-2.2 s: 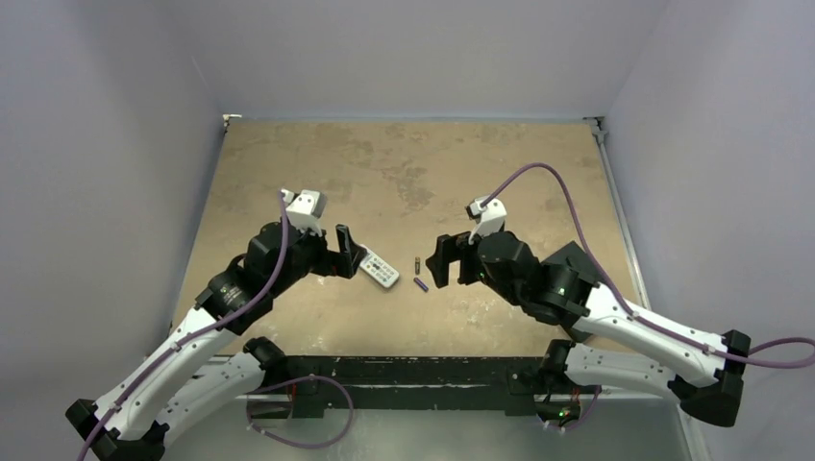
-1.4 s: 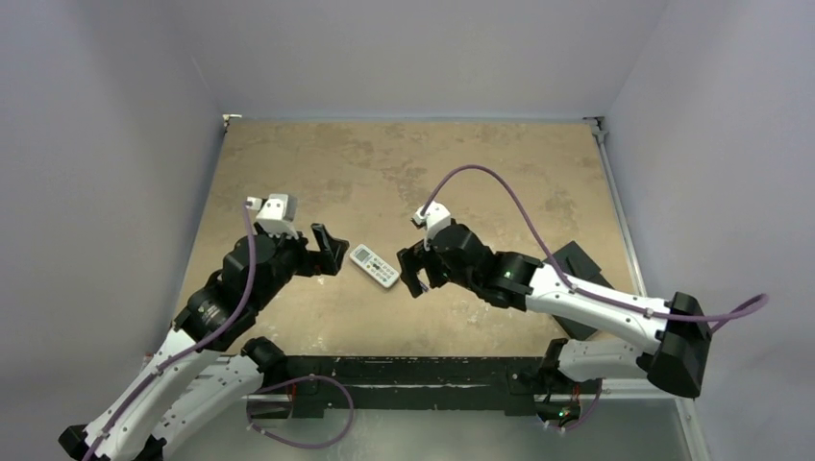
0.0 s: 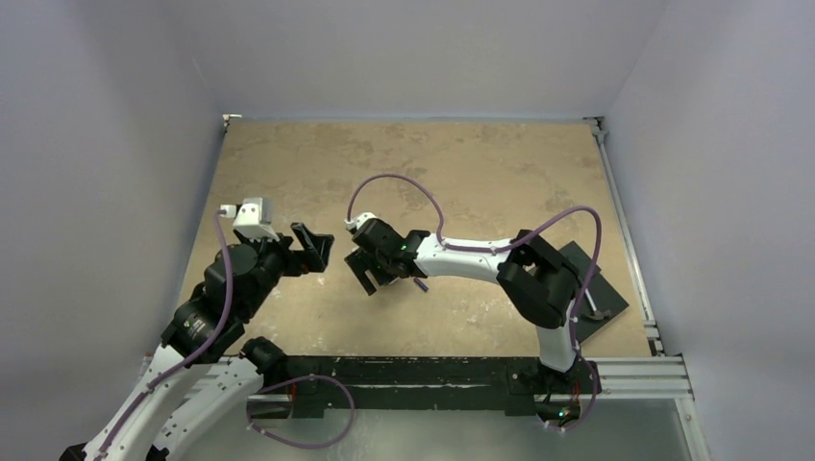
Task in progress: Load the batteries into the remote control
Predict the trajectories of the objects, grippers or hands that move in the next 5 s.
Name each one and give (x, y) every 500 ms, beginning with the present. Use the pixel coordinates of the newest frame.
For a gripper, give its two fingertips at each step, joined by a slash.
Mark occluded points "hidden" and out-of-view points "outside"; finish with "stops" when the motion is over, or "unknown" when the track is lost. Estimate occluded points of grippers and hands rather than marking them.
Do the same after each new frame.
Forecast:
white remote control: (374, 266) (374, 266) (374, 266) (374, 266) (375, 265) (384, 274) (388, 296) (387, 309) stops
robot's left gripper: (295, 236)/(331, 236) (295, 237)/(331, 235) (297, 235)/(332, 233) (296, 235)/(332, 233) (297, 235)/(332, 233) (312, 239)/(346, 239) (340, 261)/(368, 261) (358, 298)/(378, 296) (372, 310)/(383, 306) stops
robot's right gripper: (367, 284)/(392, 265) (370, 282)/(394, 263) (371, 281)/(393, 265) (374, 283)/(390, 270) (377, 284)/(393, 271) (389, 289)/(405, 275) (396, 316)/(410, 298) (401, 329)/(411, 309) stops

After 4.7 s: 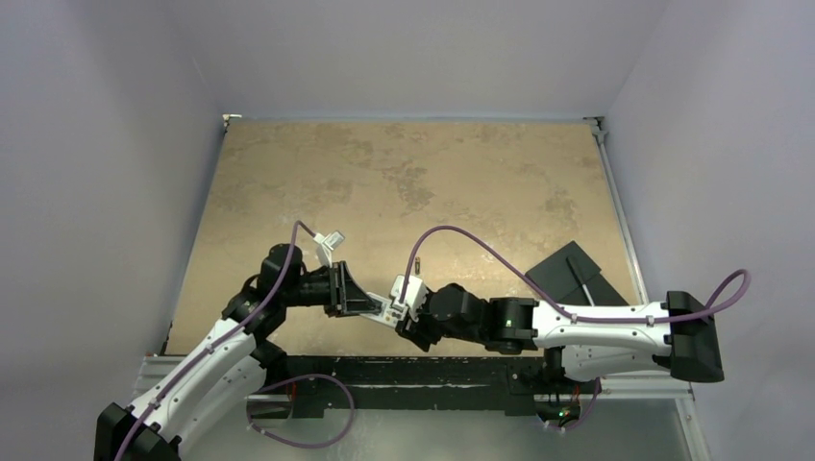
white remote control: (386, 311) (384, 308) (383, 306) (382, 303) (382, 300) (381, 295) (381, 294) (381, 295) (389, 287) (395, 287) (402, 287)
robot's left gripper: (378, 309)/(380, 308) (377, 308)/(379, 306) (376, 303)/(378, 301) (376, 305)/(377, 301) (374, 299)/(376, 295) (373, 296)/(375, 292) (373, 297)/(374, 292) (374, 298)/(376, 294) (368, 297)/(375, 280) (355, 288)/(371, 267) (358, 291)/(377, 282)
robot's right gripper: (399, 332)/(408, 309) (397, 335)/(412, 299) (400, 321)/(421, 285) (389, 317)/(405, 279) (391, 331)/(401, 292) (397, 314)/(408, 284) (399, 299)/(404, 289) (402, 299)/(405, 290) (406, 297)/(411, 288) (415, 307)/(420, 298) (414, 301)/(420, 292)

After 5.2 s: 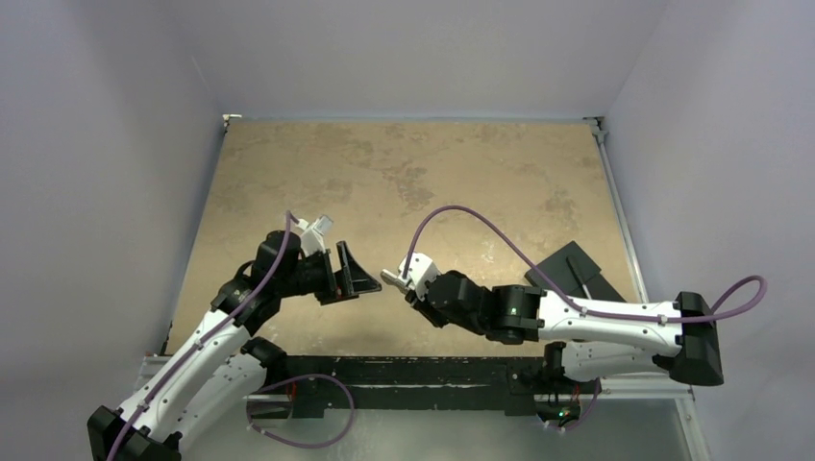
white remote control: (404, 287) (402, 294) (399, 302) (393, 317) (388, 324) (384, 322) (383, 319) (385, 318) (385, 306) (384, 298) (384, 291)
gray battery cover: hidden (413, 303) (412, 311) (407, 325) (403, 331) (400, 328) (399, 326) (400, 325) (400, 309) (399, 300) (399, 292)
robot's left gripper: (361, 293)/(379, 286) (361, 293)/(381, 292) (366, 291)/(381, 297) (369, 298)/(378, 311) (371, 306)/(374, 320) (372, 312)/(372, 321) (371, 316)/(371, 321) (373, 315)/(373, 318) (374, 304)/(375, 306) (372, 295)/(374, 296) (373, 292)/(375, 292)
robot's right gripper: (416, 303)/(422, 294) (415, 309)/(419, 301) (414, 318)/(417, 310) (408, 335)/(409, 328) (401, 338)/(401, 332) (397, 336)/(396, 330) (397, 334)/(396, 328) (398, 331)/(397, 325) (403, 315)/(408, 301) (421, 302)/(430, 289) (427, 303)/(434, 292)

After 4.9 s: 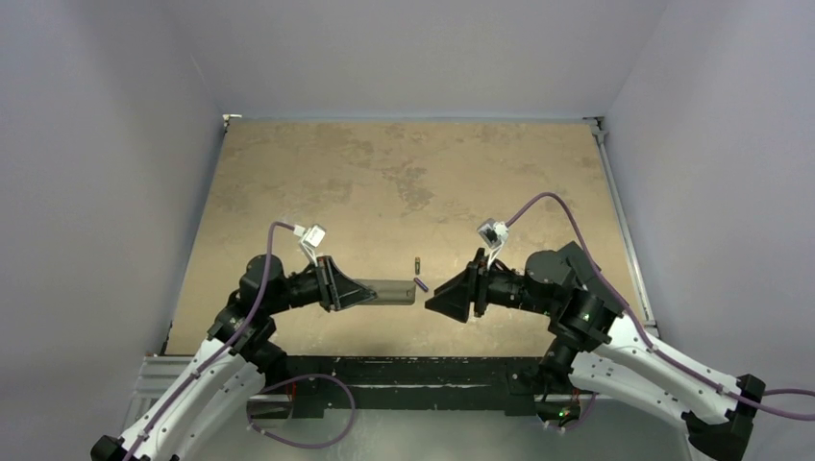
robot's right gripper: (426, 303)/(435, 292) (421, 305)/(424, 296) (416, 300)/(419, 293) (414, 296)/(418, 290) (413, 295)/(417, 288) (410, 291)/(417, 286) (407, 290)/(416, 284) (401, 288)/(413, 282) (397, 289)/(410, 283) (400, 293)/(413, 286) (402, 293)/(416, 286)

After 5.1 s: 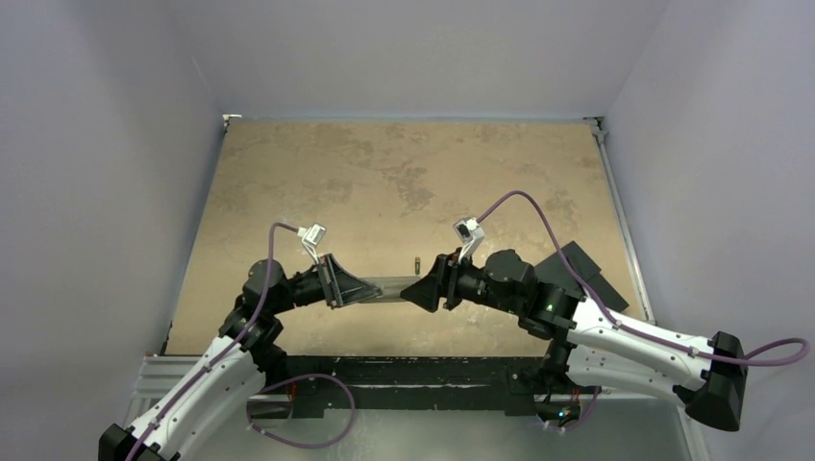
gray battery cover: (406, 289) (406, 288) (406, 287) (406, 287) (405, 287) (405, 289) (404, 289) (403, 289) (401, 289) (400, 289) (423, 309)

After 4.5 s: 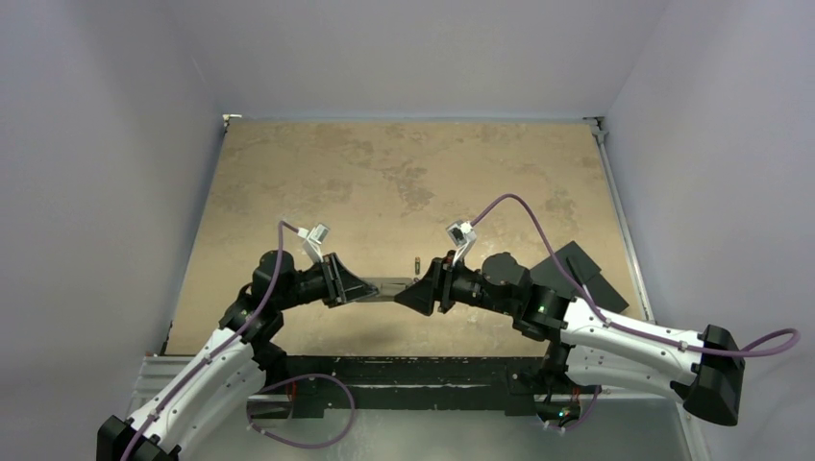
gray battery cover: (400, 289) (423, 309) (447, 329) (484, 354) (492, 358) (492, 358) (492, 358) (492, 358) (484, 355) (476, 353) (464, 348)
robot's right gripper: (396, 298)/(406, 291) (394, 302)/(407, 296) (391, 307)/(404, 302) (391, 309)/(405, 304) (411, 315)/(428, 311) (454, 324)/(476, 324) (472, 336)/(496, 336) (472, 347)/(496, 346) (474, 352)/(495, 350) (478, 351)/(487, 350) (452, 334)/(462, 333)

